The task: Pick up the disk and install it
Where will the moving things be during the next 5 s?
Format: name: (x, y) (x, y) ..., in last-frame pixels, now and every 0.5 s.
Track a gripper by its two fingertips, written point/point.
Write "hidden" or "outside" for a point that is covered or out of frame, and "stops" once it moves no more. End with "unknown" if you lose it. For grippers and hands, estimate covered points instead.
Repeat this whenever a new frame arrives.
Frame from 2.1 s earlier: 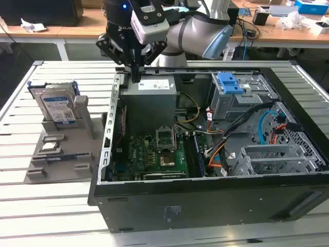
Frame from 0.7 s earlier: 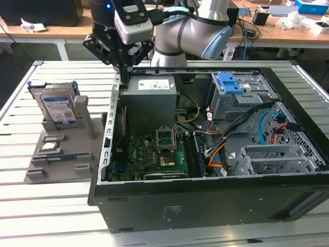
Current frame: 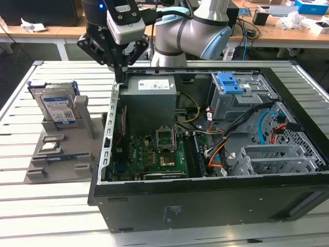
gripper: (118, 83)/(122, 82) (112, 83)/(116, 82) (106, 83)/(110, 82) (100, 83)/(104, 82) (95, 83)/(100, 82) (90, 83)/(95, 82) (85, 83)/(89, 82) (81, 83)/(85, 82) (77, 83)/(81, 82) (72, 84)/(76, 83) (68, 84)/(72, 83)

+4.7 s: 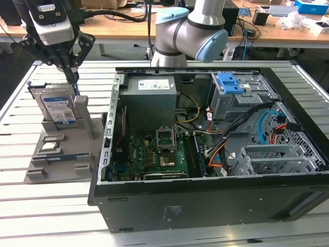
gripper: (71, 84)/(75, 83) (66, 84)/(70, 83) (61, 84)/(65, 83) (55, 84)/(59, 83) (50, 84)/(54, 83) (44, 84)/(49, 83) (40, 84)/(44, 83) (35, 84)/(39, 83) (31, 84)/(35, 83) (26, 84)/(30, 83) (22, 84)/(26, 83)

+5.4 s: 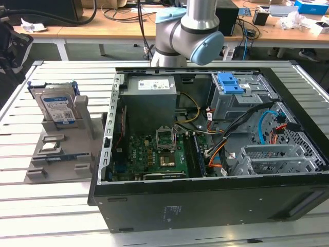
gripper: (17, 84)/(22, 82) (12, 84)/(16, 82) (7, 84)/(11, 82) (2, 84)/(6, 82) outside outside outside outside outside outside outside

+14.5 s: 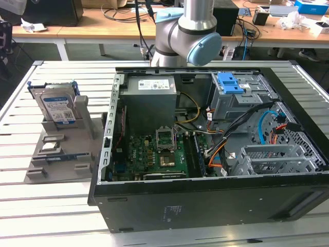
gripper: (7, 80)/(8, 78) (7, 80)/(7, 78) (7, 80)/(7, 78) (7, 80)/(7, 78) (7, 80)/(7, 78) (7, 80)/(6, 78) (7, 80)/(6, 78) (7, 80)/(6, 78) (9, 80)/(8, 78) (11, 81)/(10, 79) (14, 82)/(12, 80)

